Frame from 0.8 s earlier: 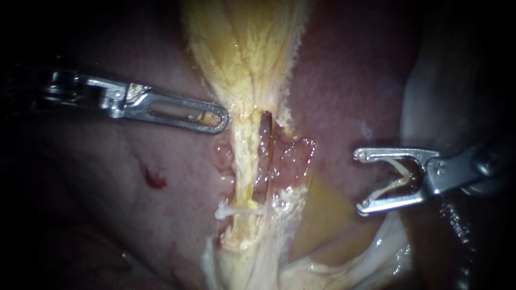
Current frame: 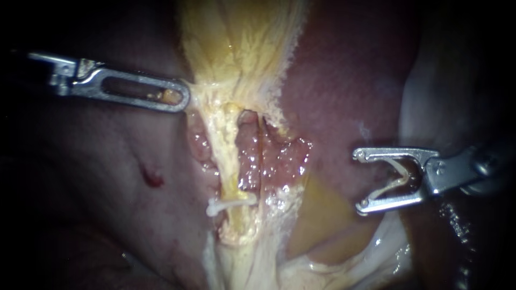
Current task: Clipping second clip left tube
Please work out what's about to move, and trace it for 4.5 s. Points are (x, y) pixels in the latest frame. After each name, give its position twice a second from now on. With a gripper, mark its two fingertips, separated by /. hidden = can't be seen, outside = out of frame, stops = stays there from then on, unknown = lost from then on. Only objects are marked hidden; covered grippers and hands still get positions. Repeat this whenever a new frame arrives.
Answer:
white surgical clip: (388, 178) (372, 180) (297, 196) (270, 201) (272, 197) (258, 198) (242, 203) (224, 210) (221, 220) (221, 230)
white surgical clip: (231, 204) (230, 204) (231, 205) (232, 205) (232, 205) (232, 205) (227, 208) (221, 211) (219, 220) (218, 231)
pale yellow duct: (229, 171) (228, 171) (231, 172) (231, 172) (231, 172) (231, 172) (228, 173) (223, 174) (221, 179) (220, 184)
left gripper: (189, 97)/(188, 94) (189, 98)/(187, 95) (193, 100)/(192, 97) (195, 101)/(193, 97) (195, 101)/(193, 97) (196, 101)/(194, 97) (197, 101)/(195, 98) (197, 102)/(196, 99) stops
right gripper: (354, 154)/(357, 209) (338, 156)/(340, 212) (268, 174)/(266, 225) (243, 180)/(240, 229) (249, 177)/(248, 221) (240, 179)/(233, 221) (218, 185)/(215, 226) (194, 192)/(196, 232) (189, 204)/(194, 243) (189, 218)/(196, 255)

